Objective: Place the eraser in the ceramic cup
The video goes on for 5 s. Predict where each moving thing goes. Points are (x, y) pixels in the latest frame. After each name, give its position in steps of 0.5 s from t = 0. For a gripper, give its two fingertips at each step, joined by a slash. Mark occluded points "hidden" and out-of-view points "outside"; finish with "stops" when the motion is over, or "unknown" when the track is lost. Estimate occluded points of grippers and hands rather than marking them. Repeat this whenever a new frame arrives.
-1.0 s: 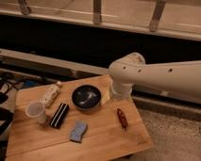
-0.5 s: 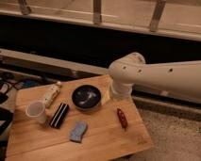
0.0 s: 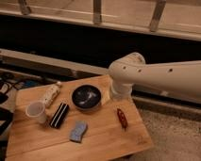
robot's right gripper: (105, 104)/(128, 100) (105, 104)/(128, 100) (105, 104)/(129, 100) (106, 109)/(129, 105) (106, 112)/(128, 107) (105, 109)/(127, 105) (96, 91)/(116, 90) (84, 87)/(103, 86) (83, 89)/(102, 87) (73, 94)/(92, 89) (55, 106)/(75, 97)

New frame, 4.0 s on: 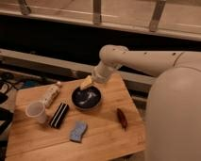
robot's right gripper: (83, 89)/(102, 87) (73, 94)/(92, 89) (55, 106)/(75, 97) (56, 108)/(76, 99) (55, 108)/(75, 99) (50, 110)/(69, 103) (47, 111)/(67, 104) (46, 113)/(65, 105) (45, 116)/(64, 107) (46, 116)/(65, 107) (47, 117)/(66, 109)

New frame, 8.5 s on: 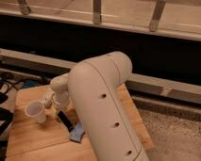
black striped eraser: (64, 122) (62, 116) (59, 110) (57, 105) (54, 104) (51, 103) (48, 102) (45, 101) (42, 100) (38, 98) (34, 97)
robot's right gripper: (58, 115)/(61, 114) (58, 109)/(59, 109) (55, 105)/(57, 104) (49, 98)/(50, 97) (46, 97)/(48, 96) (42, 95)/(44, 94) (39, 95)/(40, 94) (35, 97)/(36, 96) (31, 99)/(32, 98) (26, 92)/(28, 91) (20, 89)/(21, 87)

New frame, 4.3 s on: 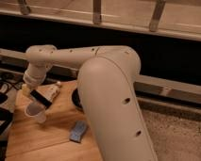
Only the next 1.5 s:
black striped eraser: (40, 100) (35, 96) (31, 98) (28, 100)
robot's right gripper: (28, 95)/(30, 93) (23, 89)/(24, 88) (18, 90)/(19, 89) (15, 93)/(16, 92)

